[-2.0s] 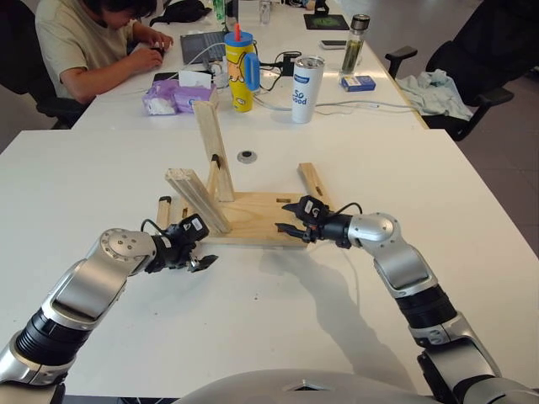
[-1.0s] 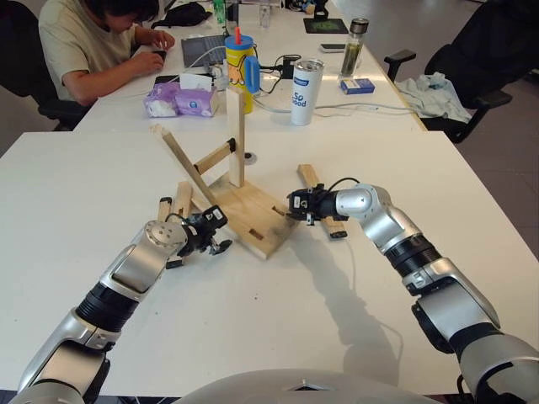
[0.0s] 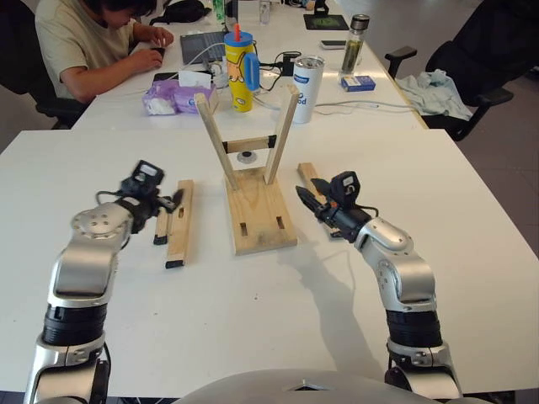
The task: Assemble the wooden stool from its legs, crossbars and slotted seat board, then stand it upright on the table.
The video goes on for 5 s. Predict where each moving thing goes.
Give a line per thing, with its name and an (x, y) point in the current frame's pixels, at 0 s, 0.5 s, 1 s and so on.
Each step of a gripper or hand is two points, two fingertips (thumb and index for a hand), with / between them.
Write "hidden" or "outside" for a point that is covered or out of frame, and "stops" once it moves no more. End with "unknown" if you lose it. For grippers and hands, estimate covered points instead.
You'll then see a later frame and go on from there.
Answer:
short wooden crossbar with black ends: (163, 221) (163, 221) (163, 220) (162, 214) (160, 201) (187, 193) (234, 187) (273, 183) (279, 186) (302, 186) (321, 174)
left gripper: (183, 189)/(145, 182) (168, 208)/(132, 205) (169, 221)/(139, 218) (171, 219)/(147, 215) (166, 207)/(149, 203) (192, 199)/(178, 193) (238, 195)/(226, 185) (276, 192)/(263, 177) (282, 191)/(262, 172) (279, 187)/(257, 168) (280, 188)/(258, 169)
right gripper: (296, 186)/(311, 178) (313, 186)/(328, 182) (310, 184)/(325, 181) (307, 183)/(322, 180) (303, 181)/(316, 179) (298, 173)/(309, 173) (293, 161)/(303, 163) (289, 153)/(298, 155) (293, 158)/(301, 157) (313, 159)/(321, 156) (329, 150)/(337, 147)

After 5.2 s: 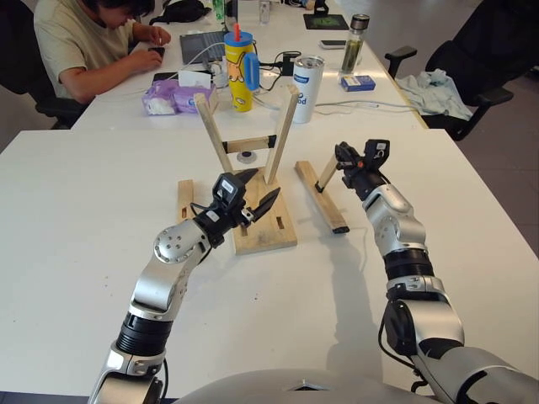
short wooden crossbar with black ends: (329, 170) (324, 173) (324, 172) (325, 170) (325, 171) (325, 171) (326, 170) (326, 170) (326, 170) (330, 164) (330, 150)
slotted wooden leg: (321, 196) (321, 196) (321, 196) (321, 196) (320, 196) (319, 196) (319, 196) (319, 196) (319, 196) (320, 189) (308, 178)
left gripper: (280, 188)/(259, 169) (275, 186)/(253, 168) (269, 186)/(247, 169) (268, 185)/(245, 170) (269, 185)/(246, 168) (268, 198)/(249, 180) (267, 222)/(252, 201) (265, 246)/(255, 221) (263, 259)/(257, 233) (255, 264)/(252, 238) (253, 234)/(247, 214)
right gripper: (335, 146)/(344, 143) (326, 152)/(334, 148) (323, 162)/(335, 158) (326, 113)/(345, 110) (324, 101)/(343, 98) (320, 136)/(339, 132) (320, 167)/(340, 160) (321, 198)/(341, 189) (318, 211)/(338, 202) (320, 206)/(338, 200) (317, 201)/(333, 194)

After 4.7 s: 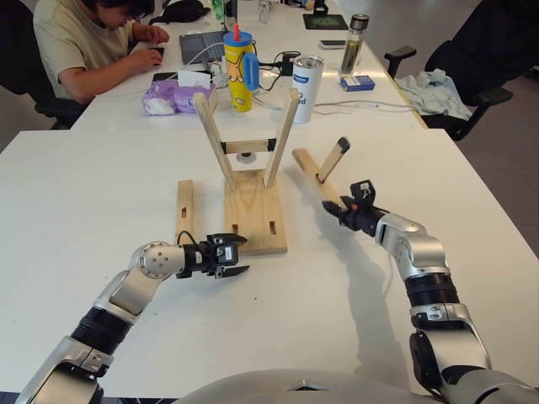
short wooden crossbar with black ends: (333, 160) (328, 143) (324, 127) (323, 131) (314, 140) (263, 132) (228, 131) (242, 158) (250, 172) (264, 182) (265, 189)
slotted wooden leg: (321, 184) (300, 173) (279, 162) (273, 169) (268, 180) (227, 168) (194, 163) (206, 182) (213, 190) (226, 193) (224, 197)
left gripper: (250, 267)/(248, 240) (254, 213)/(247, 196) (259, 159)/(246, 152) (259, 143)/(245, 141) (249, 147)/(236, 145) (209, 140)/(198, 137) (181, 140)/(171, 134) (201, 164)/(192, 154) (213, 177)/(205, 164) (232, 187)/(224, 169) (234, 215)/(218, 193)
right gripper: (322, 202)/(340, 197) (314, 201)/(328, 193) (306, 199)/(316, 189) (306, 209)/(312, 195) (308, 222)/(312, 205) (300, 226)/(299, 208) (291, 237)/(298, 209) (282, 247)/(293, 219) (279, 248)/(290, 221) (278, 247)/(290, 221) (270, 248)/(282, 222)

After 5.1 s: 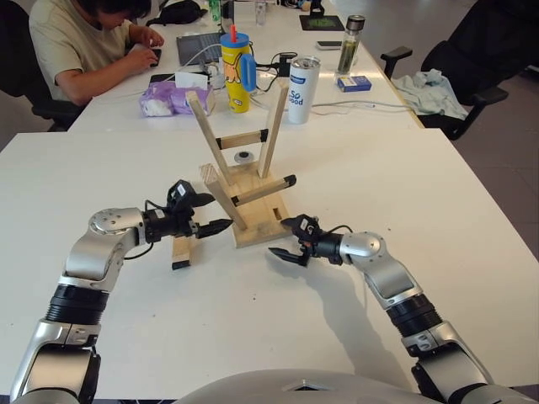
short wooden crossbar with black ends: (264, 190) (249, 193) (251, 192) (251, 193) (243, 194) (236, 194) stops
slotted wooden leg: (223, 198) (205, 196) (208, 195) (208, 194) (199, 191) (191, 189) stops
slotted wooden leg: (184, 223) (184, 223) (184, 223) (176, 217) (159, 127) (208, 70) (320, 194) (323, 204) (319, 207) (308, 194) (296, 185)
left gripper: (233, 221)/(216, 199) (191, 203)/(152, 198) (194, 224)/(162, 221) (184, 229)/(163, 227) (166, 123)/(145, 121) (203, 66)/(184, 59) (284, 223)/(275, 207) (287, 232)/(281, 214) (276, 243)/(264, 226) (266, 255)/(251, 235) (265, 262)/(252, 239)
right gripper: (269, 248)/(280, 222) (252, 250)/(268, 226) (257, 244)/(276, 223) (267, 244)/(287, 224) (263, 256)/(279, 234) (298, 230)/(300, 212) (374, 160)/(344, 153) (359, 166)/(339, 162) (336, 177)/(330, 171) (312, 175)/(314, 164) (292, 175)/(293, 159)

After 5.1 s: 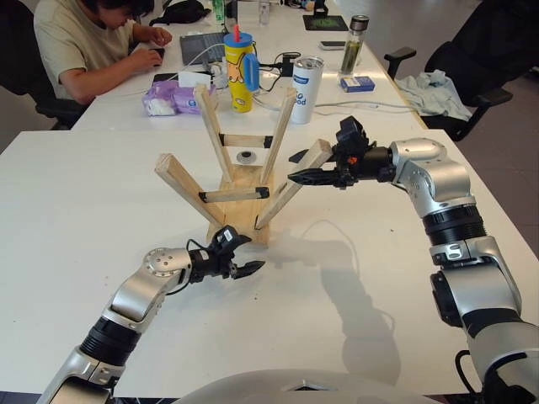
short wooden crossbar with black ends: (236, 194) (234, 194) (227, 195) (221, 193) (220, 194) (220, 195) (220, 194) (222, 188) (223, 186) stops
slotted wooden leg: (190, 190) (190, 191) (183, 192) (177, 189) (176, 189) (176, 189) (177, 188) (180, 181) (181, 179) (182, 177) (185, 177)
slotted wooden leg: (293, 185) (279, 185) (269, 188) (263, 188) (263, 189) (262, 190) (262, 189) (264, 183) stops
left gripper: (265, 263)/(252, 240) (268, 261)/(253, 238) (269, 258)/(254, 237) (252, 242)/(232, 218) (242, 198)/(223, 171) (240, 174)/(224, 147) (238, 178)/(217, 153) (237, 202)/(209, 183) (241, 217)/(212, 200) (246, 229)/(218, 215) (248, 233)/(222, 221)
right gripper: (288, 177)/(289, 159) (266, 181)/(266, 162) (249, 189)/(255, 167) (243, 188)/(249, 166) (243, 190)/(248, 169) (243, 190)/(248, 170) (242, 189)/(248, 168) (245, 184)/(253, 158) (233, 154)/(248, 133) (219, 117)/(240, 103) (238, 87)/(264, 81)

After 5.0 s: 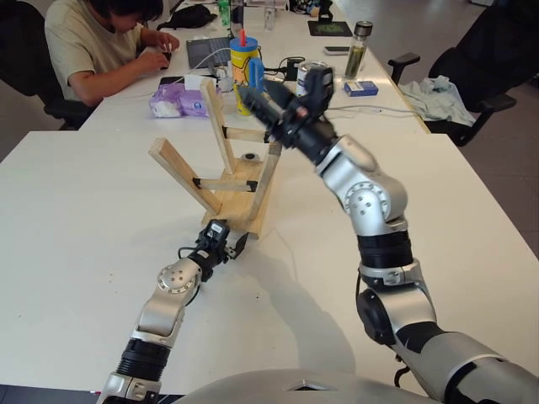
slotted wooden seat board with two legs: (239, 179) (241, 180) (242, 181) (243, 181) (240, 179) (237, 177) (241, 177) (247, 178) (244, 178) (239, 179) (236, 201)
short wooden crossbar with black ends: (225, 184) (227, 186) (228, 186) (231, 186) (228, 186) (226, 185) (233, 186) (244, 187) (240, 187) (230, 188) (195, 194)
slotted wooden leg: (185, 177) (187, 178) (189, 178) (191, 178) (187, 178) (183, 179) (190, 181) (202, 184) (197, 184) (188, 182) (194, 211)
slotted wooden leg: (265, 181) (266, 182) (267, 183) (269, 183) (267, 181) (267, 180) (274, 178) (285, 176) (280, 177) (271, 180) (181, 171)
left gripper: (248, 233)/(222, 221) (249, 234)/(223, 221) (251, 233)/(224, 221) (253, 233)/(226, 219) (254, 233)/(226, 221) (225, 212)/(193, 199) (166, 169)/(128, 157) (171, 165)/(131, 164) (183, 182)/(150, 171) (193, 248)/(177, 228) (185, 237)/(163, 220)
right gripper: (238, 87)/(264, 81) (218, 104)/(245, 88) (263, 0)/(299, 0) (294, 115)/(322, 108) (304, 176)/(328, 167) (300, 190)/(324, 184) (298, 184)/(322, 181) (296, 170)/(320, 161) (285, 161)/(308, 146) (259, 156)/(278, 138) (210, 195)/(221, 172)
hand on the right: (165, 47)/(172, 51) (167, 50)/(174, 55) (167, 50)/(174, 54) (166, 50)/(173, 54) (160, 45)/(166, 49) (154, 41)/(161, 45) (157, 43)/(163, 47) (158, 42)/(165, 46) (158, 42)/(165, 46) (160, 42)/(166, 46) (164, 41)/(171, 46)

